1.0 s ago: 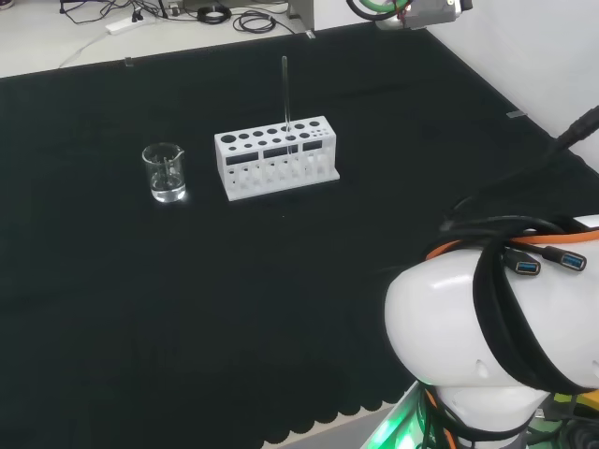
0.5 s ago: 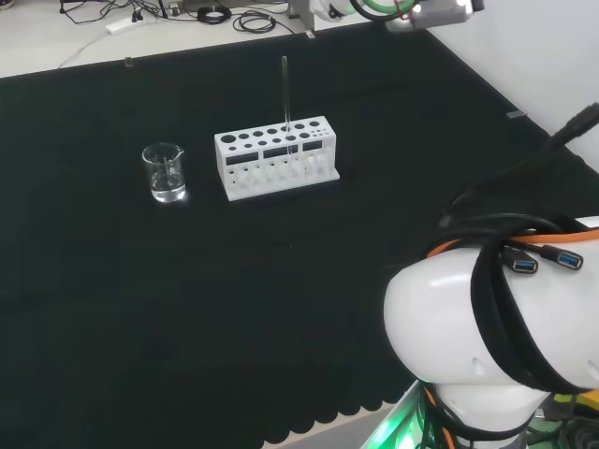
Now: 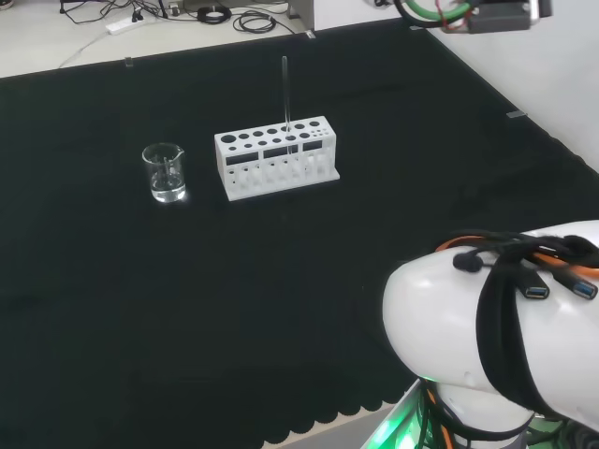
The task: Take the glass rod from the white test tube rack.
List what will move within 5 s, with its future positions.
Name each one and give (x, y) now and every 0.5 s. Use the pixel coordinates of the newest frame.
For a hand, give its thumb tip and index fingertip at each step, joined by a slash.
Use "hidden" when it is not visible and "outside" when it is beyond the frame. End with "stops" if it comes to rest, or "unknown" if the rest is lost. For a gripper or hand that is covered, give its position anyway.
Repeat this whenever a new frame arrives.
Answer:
robot hand: outside outside outside outside outside outside outside outside (263, 19)/(308, 16) (263, 22)/(308, 19) (260, 37)/(305, 32)

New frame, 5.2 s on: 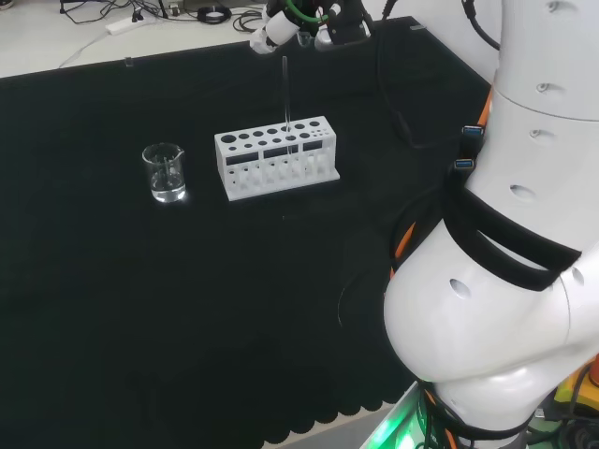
clear glass rod: (288, 116) (288, 116) (288, 116) (288, 116) (288, 116) (288, 116) (289, 116) (289, 115) (290, 98) (292, 78) (294, 58)
robot hand: (257, 46)/(303, 39) (258, 47)/(297, 38) (259, 48)/(290, 36) (259, 50)/(284, 35) (267, 59)/(284, 44) (275, 69)/(284, 53) (281, 71)/(286, 57) (287, 71)/(287, 60) (290, 50)/(293, 41) (292, 27)/(296, 21) (294, 5)/(299, 1)

